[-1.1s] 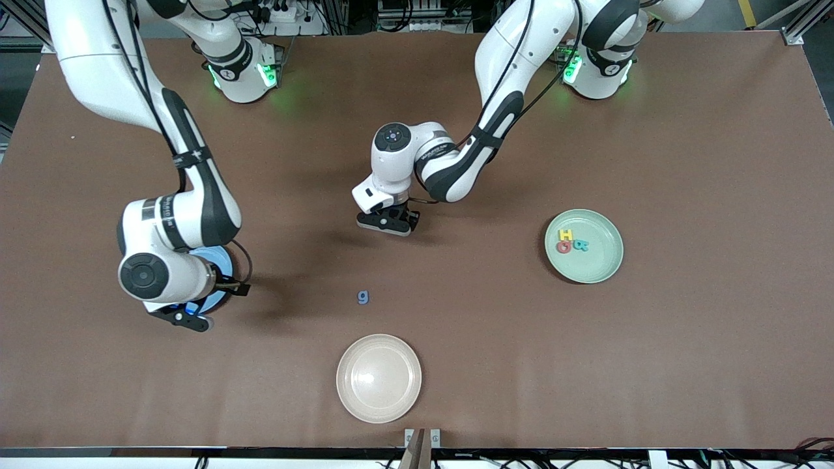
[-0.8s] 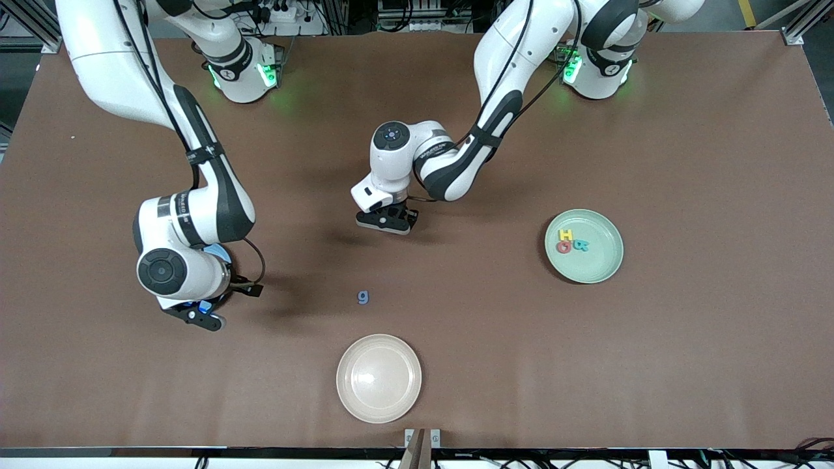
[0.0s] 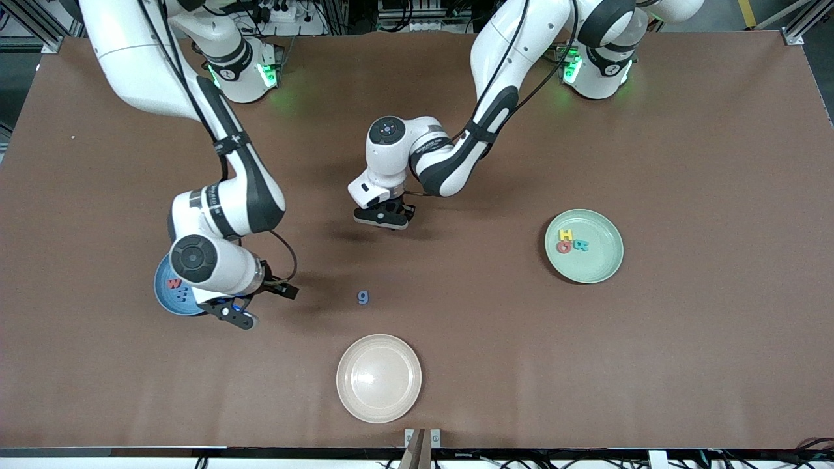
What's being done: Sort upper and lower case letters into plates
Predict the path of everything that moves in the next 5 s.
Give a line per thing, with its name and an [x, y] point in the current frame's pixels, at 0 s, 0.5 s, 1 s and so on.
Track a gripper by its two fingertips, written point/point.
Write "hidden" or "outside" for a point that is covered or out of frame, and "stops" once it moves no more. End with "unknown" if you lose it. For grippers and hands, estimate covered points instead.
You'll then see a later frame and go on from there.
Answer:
robot's left gripper: [379, 225]/[392, 227] [389, 230]/[403, 232] [444, 247]/[458, 250] [540, 264]/[553, 270] [579, 239]/[592, 246] [582, 228]/[609, 241] [579, 246]/[618, 256] [613, 260]/[662, 269] [617, 257]/[668, 267] [651, 231]/[703, 235] [661, 193]/[715, 196]
robot's right gripper: [257, 275]/[290, 290] [272, 281]/[308, 289] [294, 292]/[329, 297] [333, 289]/[368, 292] [352, 293]/[386, 295] [348, 295]/[382, 296] [348, 294]/[381, 295] [352, 298]/[373, 299] [358, 300]/[368, 300] [323, 313]/[333, 314] [231, 301]/[242, 300]

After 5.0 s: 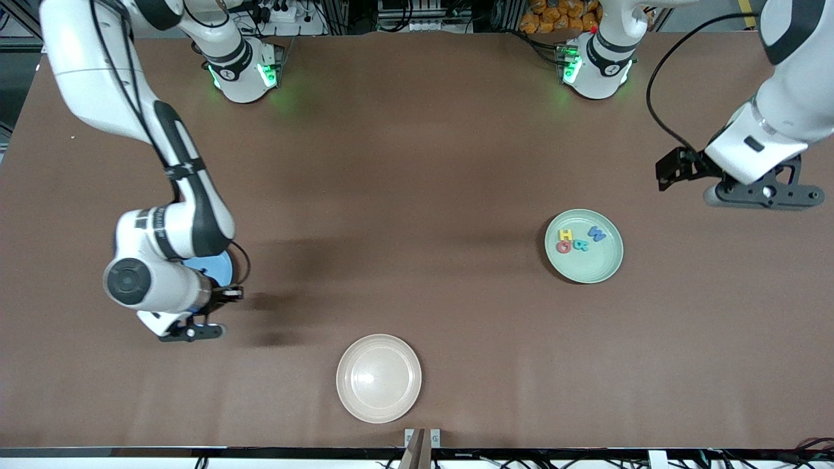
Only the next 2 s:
robot's left gripper: [662, 187]/[717, 191] [677, 169]/[731, 171] [673, 168]/[725, 171] [680, 168]/[733, 171] [682, 170]/[735, 172]
robot's right gripper: [223, 298]/[234, 297] [195, 277]/[206, 275] [172, 280]/[202, 274] [169, 263]/[206, 255] [145, 236]/[188, 232]

